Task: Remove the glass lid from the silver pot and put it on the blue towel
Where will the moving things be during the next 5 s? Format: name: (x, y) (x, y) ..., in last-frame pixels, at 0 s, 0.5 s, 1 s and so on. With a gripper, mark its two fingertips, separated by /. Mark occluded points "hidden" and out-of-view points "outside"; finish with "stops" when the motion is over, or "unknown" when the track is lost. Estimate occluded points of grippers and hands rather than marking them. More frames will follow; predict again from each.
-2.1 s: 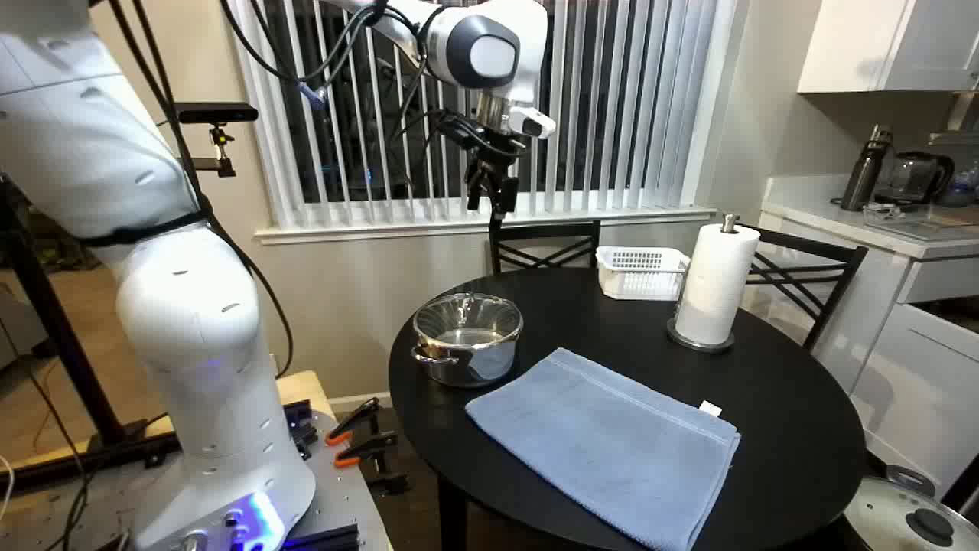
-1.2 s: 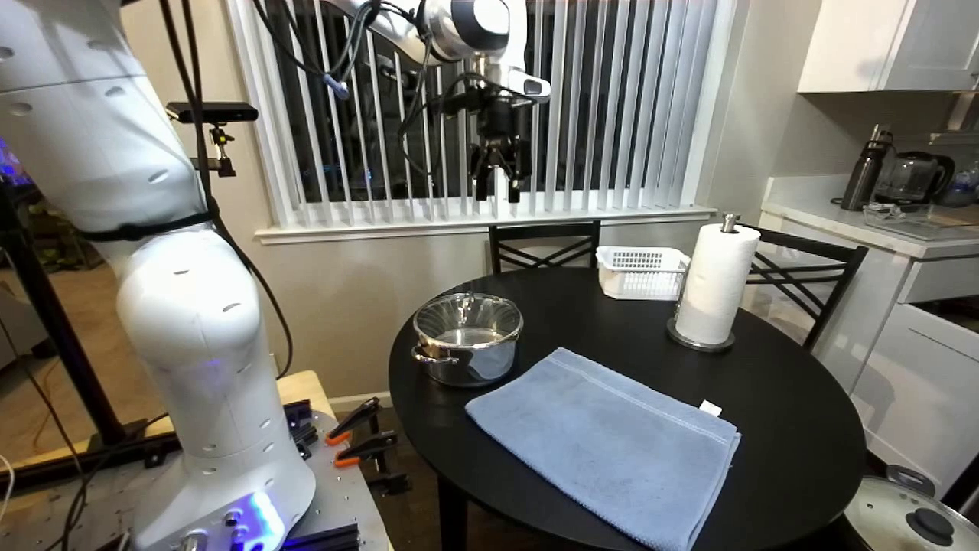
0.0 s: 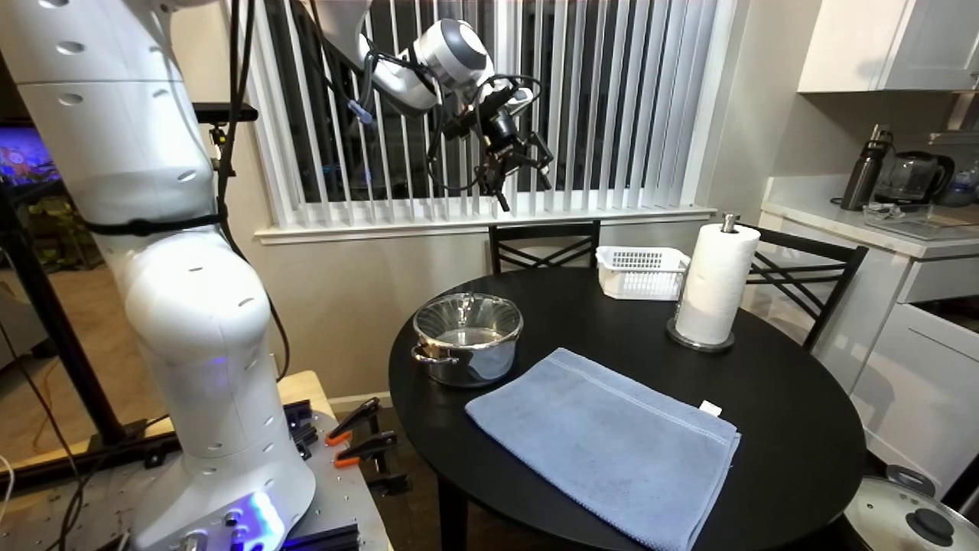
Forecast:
gripper: (548, 189)/(511, 210) (548, 189)/(511, 210) (548, 189)/(511, 210) (548, 189)/(511, 210) (543, 186)/(506, 204) (513, 215)/(476, 223) (505, 232)/(468, 234) (503, 239)/(466, 241) (493, 280)/(456, 279) (483, 296)/(446, 293) (481, 300)/(444, 298)

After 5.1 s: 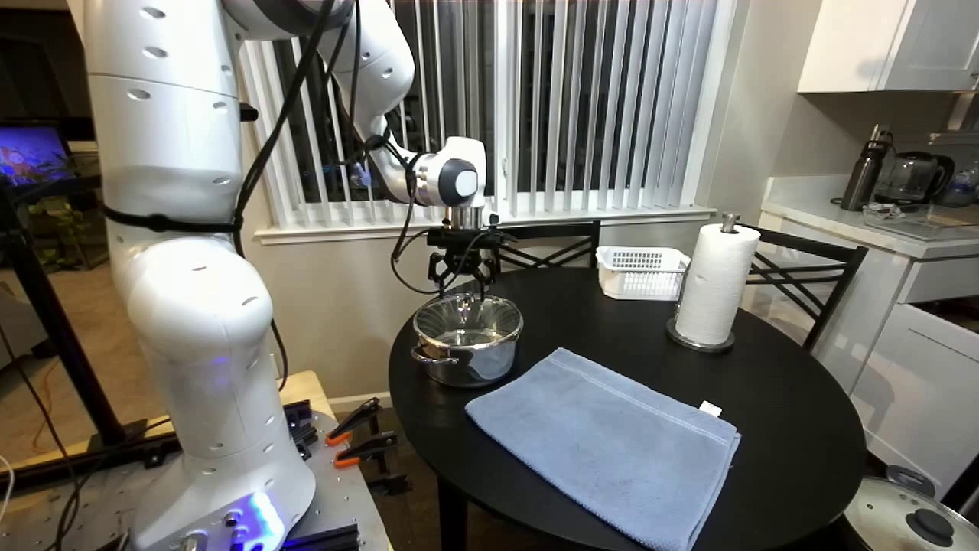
glass pot lid: (468, 318) (468, 318) (467, 318) (467, 317) (472, 298) (507, 297) (566, 316) (574, 353) (582, 390) (589, 419) (589, 419)
gripper: (481, 300)/(444, 297) (474, 305)/(450, 303) (470, 305)/(463, 305) (470, 304)/(463, 304) (470, 279)/(463, 279) (506, 277)/(499, 277) (570, 292)/(562, 291) (591, 337)/(583, 335) (595, 377)/(588, 374) (602, 380)/(585, 373) (612, 369)/(583, 359)

